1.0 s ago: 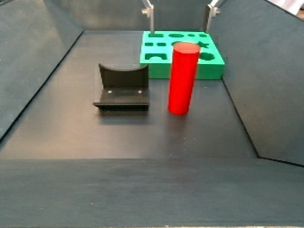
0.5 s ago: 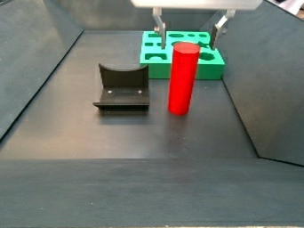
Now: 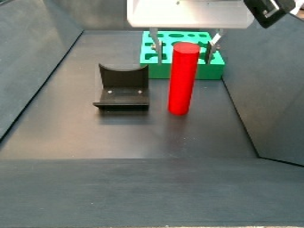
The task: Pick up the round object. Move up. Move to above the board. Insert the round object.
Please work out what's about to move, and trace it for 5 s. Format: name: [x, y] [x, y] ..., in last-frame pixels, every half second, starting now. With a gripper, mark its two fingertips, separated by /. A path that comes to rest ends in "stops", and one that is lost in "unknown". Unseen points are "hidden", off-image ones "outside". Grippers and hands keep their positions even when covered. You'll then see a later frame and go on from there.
red cylinder: [183, 78] [183, 78] [182, 77] [182, 74] [181, 62] [179, 44] [177, 30] [176, 17] [175, 4] hidden hidden
gripper: [162, 62]/[203, 63] [163, 67]/[204, 67] [175, 67]/[193, 67] [173, 64]/[192, 64] [174, 48]/[194, 49] [171, 29]/[192, 30] outside outside outside outside outside

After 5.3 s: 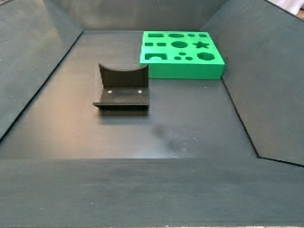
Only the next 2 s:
red cylinder: hidden [165, 9] [170, 11] [179, 14] [182, 19]
gripper: outside outside outside outside [176, 4]/[189, 4]

